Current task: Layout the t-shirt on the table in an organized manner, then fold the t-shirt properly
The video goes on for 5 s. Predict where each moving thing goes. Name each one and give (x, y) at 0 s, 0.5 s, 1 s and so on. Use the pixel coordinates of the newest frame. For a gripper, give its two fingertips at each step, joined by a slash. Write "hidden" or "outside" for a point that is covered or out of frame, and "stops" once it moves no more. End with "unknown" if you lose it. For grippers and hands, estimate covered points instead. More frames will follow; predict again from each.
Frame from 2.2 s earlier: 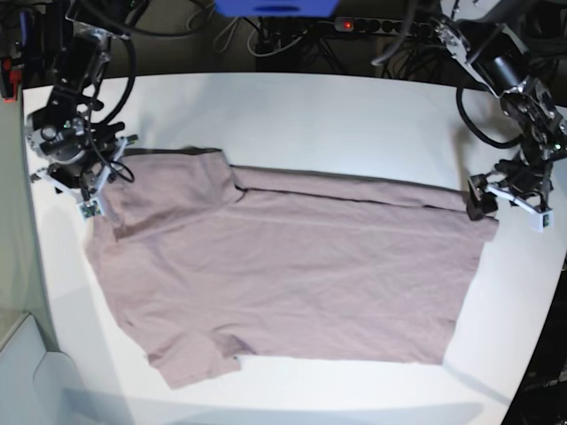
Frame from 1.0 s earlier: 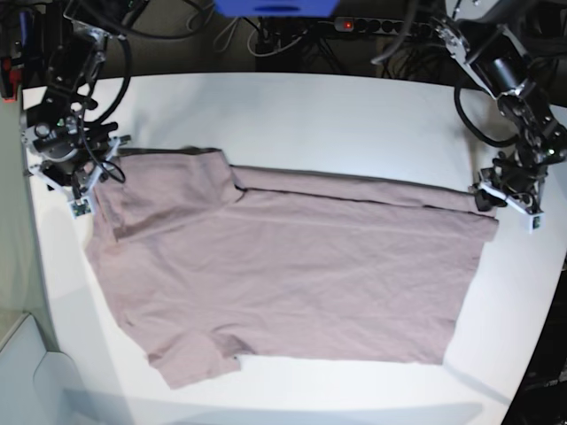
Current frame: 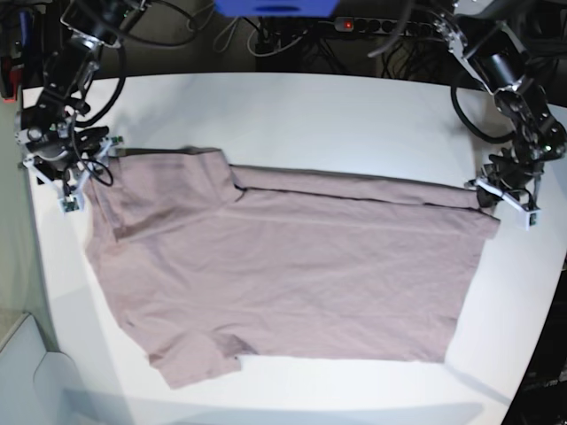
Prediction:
mauve t-shirt: (280, 264) (280, 264) (278, 262) (278, 284) (280, 293) (281, 278) (277, 242) (276, 211) (276, 202) stops
robot's left gripper: (482, 204)/(481, 205) (482, 205)/(481, 205) (506, 215)/(505, 215) (492, 261)/(491, 261) (511, 272)/(509, 272) (507, 250)/(506, 250) (494, 175)/(493, 174) (488, 131)/(487, 131) (492, 130)/(490, 130) (494, 129)/(488, 128) (508, 136)/(491, 132)
robot's right gripper: (100, 171)/(72, 177) (103, 172)/(94, 174) (66, 195)/(65, 196) (77, 255)/(75, 256) (67, 278)/(65, 279) (67, 239)/(65, 240) (62, 170)/(60, 171) (84, 113)/(83, 114) (80, 108)/(79, 109) (81, 107)/(76, 111) (57, 107)/(36, 120)

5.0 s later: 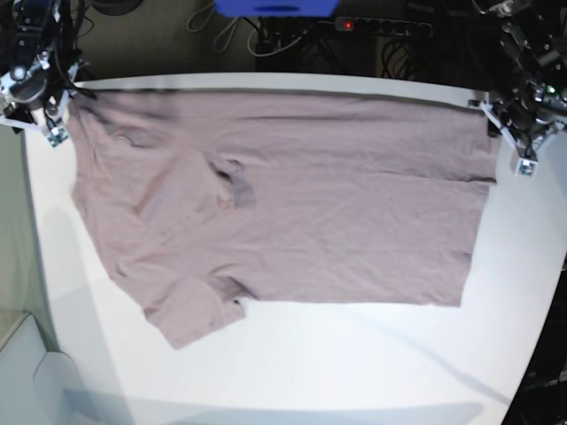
robot's left gripper: (508, 136)/(491, 132) (549, 190)/(532, 190) (553, 192)/(536, 192) outside/(553, 180) outside/(552, 187) (536, 269)/(520, 271) (472, 299)/(457, 303) (475, 278)/(448, 287) (452, 279)/(451, 279) (457, 275)/(456, 275) (467, 281)/(466, 282)
robot's right gripper: (57, 107)/(36, 120) (58, 211)/(34, 222) (130, 284)/(107, 296) (123, 295)/(93, 302) (124, 273)/(96, 274) (113, 271)/(111, 271) (113, 268)/(111, 268) (113, 268)/(111, 268) (113, 268)/(111, 268) (106, 263)/(105, 264) (102, 269)/(100, 270)

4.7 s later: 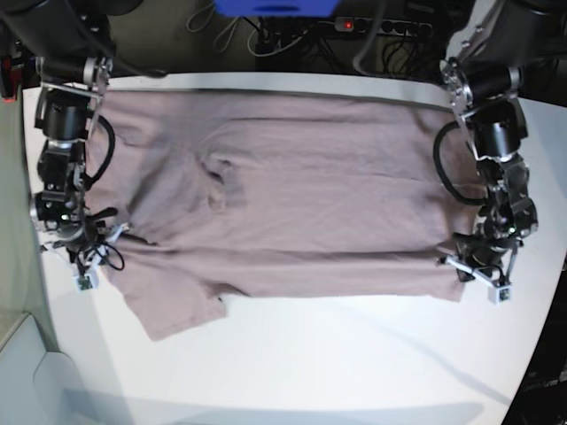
mauve t-shirt: (275, 201) (275, 191) (276, 181) (275, 164) (274, 153) (273, 148) (272, 143) (268, 138) stops
robot's left gripper: (462, 279)/(461, 279) (467, 271)/(467, 271) (472, 261)/(471, 261) (485, 244)/(484, 244) (492, 213)/(491, 214) (490, 182)/(489, 182) (483, 159)/(482, 159) (484, 170)/(483, 170) (484, 170)/(483, 170) (489, 167)/(479, 170) (490, 159)/(476, 162)
robot's right gripper: (105, 261)/(104, 262) (96, 268)/(95, 269) (99, 231)/(97, 232) (84, 194)/(83, 194) (89, 164)/(87, 165) (95, 148)/(93, 149) (96, 141)/(94, 142) (85, 138)/(83, 139) (91, 127)/(89, 128) (89, 119)/(65, 132) (123, 179)/(95, 193)

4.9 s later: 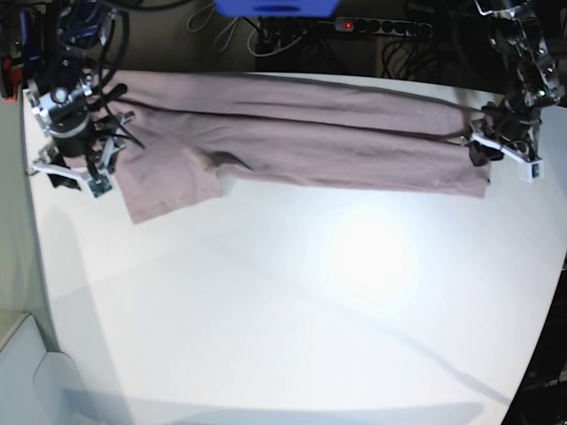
mauve t-shirt: (268, 138) (268, 138) (268, 139) (268, 139) (268, 139) (267, 144) (267, 145) (267, 145) (267, 145) (267, 145) (256, 150)
robot's left gripper: (489, 162)/(475, 165) (497, 157)/(483, 162) (497, 156)/(483, 161) (497, 155)/(484, 160) (502, 156)/(489, 160) (512, 151)/(499, 156) stops
robot's right gripper: (105, 172)/(79, 185) (142, 205)/(116, 218) (140, 215)/(139, 216) (115, 214)/(114, 215) (150, 218)/(124, 231) (149, 218)/(143, 221) (109, 228)/(108, 228) (99, 213)/(94, 215) (127, 213)/(94, 228) (129, 209)/(97, 219) (104, 225)/(104, 225)

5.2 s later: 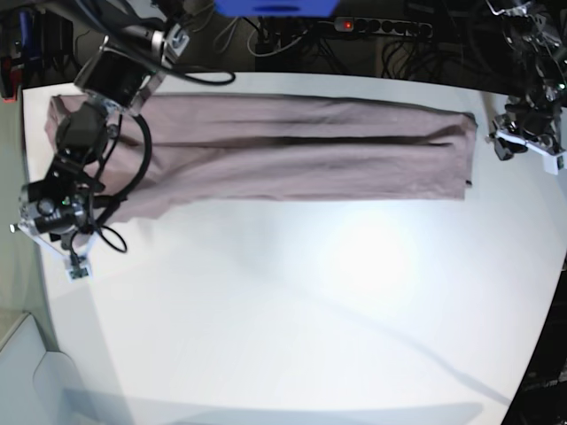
mauve t-shirt: (252, 152) (253, 148) (253, 149) (253, 151) (253, 151) (275, 159) (275, 174) (232, 171) (248, 172) (275, 174) (276, 172)
robot's left gripper: (513, 153)/(500, 158) (514, 156)/(500, 161) (508, 167)/(482, 173) (474, 160)/(445, 164) (441, 162)/(438, 162) (474, 177)/(472, 177) (458, 224)/(456, 224) (306, 212)/(303, 213) (381, 225)/(378, 225) (466, 229)/(464, 230) (474, 215)/(472, 215)
robot's right gripper: (78, 222)/(77, 222) (80, 154)/(79, 155) (107, 139)/(106, 139) (112, 139)/(100, 143) (112, 140)/(100, 144) (123, 145)/(110, 149) (145, 144)/(133, 149) (146, 144)/(134, 149) stops

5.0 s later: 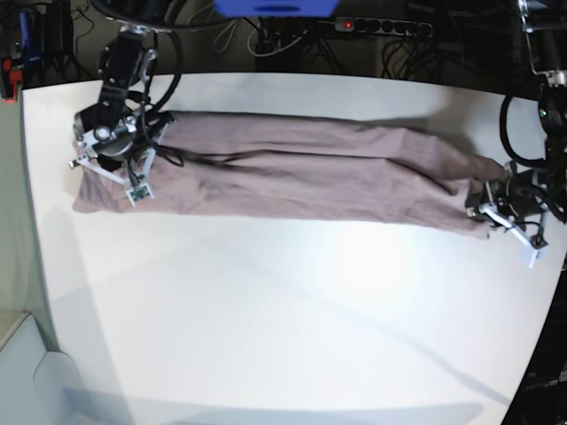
mauve t-shirt: (276, 172) (264, 168) (244, 166) (231, 166) (225, 166) (225, 166) (225, 165) (229, 165) (236, 167) (245, 170) (247, 171)
robot's left gripper: (474, 215)/(472, 215) (429, 202)/(426, 202) (359, 201)/(356, 200) (307, 189)/(304, 188) (269, 193)/(266, 192) (264, 180)/(258, 178) (288, 213)/(233, 195) (348, 191)/(348, 191) (358, 193)/(357, 193) (365, 191)/(365, 191) (370, 189)/(370, 189)
robot's right gripper: (150, 145)/(137, 150) (150, 145)/(137, 150) (150, 145)/(137, 150) (150, 145)/(138, 150) (153, 145)/(141, 151) (154, 145)/(141, 151) (154, 145)/(141, 151) (153, 144)/(127, 156) (124, 160)/(95, 170) (133, 161)/(107, 168) (131, 165)/(104, 171)

